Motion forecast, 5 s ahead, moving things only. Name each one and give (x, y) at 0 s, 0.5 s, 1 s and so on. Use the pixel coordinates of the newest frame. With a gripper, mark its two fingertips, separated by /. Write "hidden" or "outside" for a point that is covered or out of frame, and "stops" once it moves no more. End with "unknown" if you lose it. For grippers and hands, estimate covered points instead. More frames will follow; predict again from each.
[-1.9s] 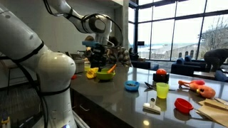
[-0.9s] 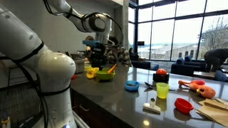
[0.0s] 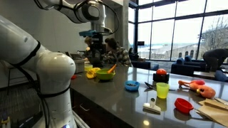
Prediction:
gripper: (102, 60)/(94, 58) (108, 47)/(102, 45) (110, 39)/(106, 37) (117, 37)/(114, 34) (130, 31)/(130, 27) (145, 39)/(147, 34) (150, 46)/(155, 42) (150, 58)/(156, 56) (149, 62)/(156, 61) (147, 63)/(154, 62) (137, 75)/(145, 75)

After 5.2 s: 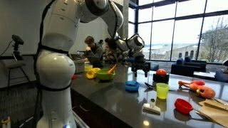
gripper: (137, 77)/(146, 77) (149, 73)/(160, 72) (159, 71)/(166, 71) (159, 71)/(165, 71) (162, 73)/(162, 73) (166, 78)/(161, 79) (164, 76)/(159, 76) (161, 77)/(156, 76) (162, 80)/(156, 79) (163, 84)/(157, 83) (163, 84)/(158, 84)

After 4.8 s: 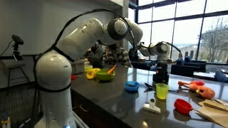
black serving spoon: (158, 87) (158, 87) (158, 87) (158, 87) (158, 87) (159, 87) (161, 86) (163, 85) (166, 80) (170, 73) (162, 75)
gripper: (163, 85)/(158, 84) (163, 85)/(158, 84) (164, 87)/(160, 87) (164, 87)/(160, 87) (164, 87)/(160, 87) (163, 88)/(161, 88) (161, 89)/(161, 89) (164, 88)/(164, 88) (175, 81)/(175, 81) (174, 74)/(174, 74) (164, 80)/(164, 80)

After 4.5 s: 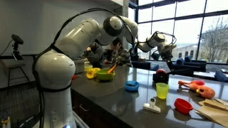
black serving spoon: (170, 73) (163, 75) (155, 77) (148, 79) (149, 76) (145, 65) (144, 57) (144, 58) (143, 65) (142, 72) (140, 75)
gripper: (175, 74)/(175, 74) (164, 80)/(164, 80) (154, 81)/(155, 81) (149, 82)/(150, 82) (153, 80)/(154, 80) (146, 68)/(146, 67) (151, 50)/(151, 50) (142, 69)/(142, 69) (140, 76)/(141, 76) (143, 76)/(144, 76) (142, 77)/(142, 77)

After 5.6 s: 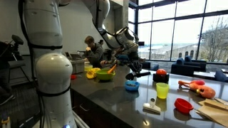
black serving spoon: (137, 75) (140, 77) (146, 76) (144, 76) (142, 74) (138, 78) (134, 79) (133, 78) (134, 76) (134, 75) (132, 75)
gripper: (139, 78)/(140, 77) (142, 79)/(142, 79) (147, 78)/(148, 78) (144, 79)/(145, 79) (144, 76)/(145, 76) (139, 80)/(139, 80) (137, 82)/(137, 82) (134, 81)/(134, 81) (137, 78)/(137, 78) (136, 78)/(136, 77) (135, 77)/(136, 76)

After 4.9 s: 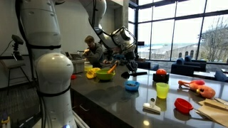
black serving spoon: (133, 75) (125, 79) (125, 79) (126, 80) stops
small blue bowl: (132, 86) (132, 85) (129, 81) (129, 86) stops
gripper: (135, 77)/(136, 77) (127, 81)/(127, 81) (125, 83)/(127, 83) stops

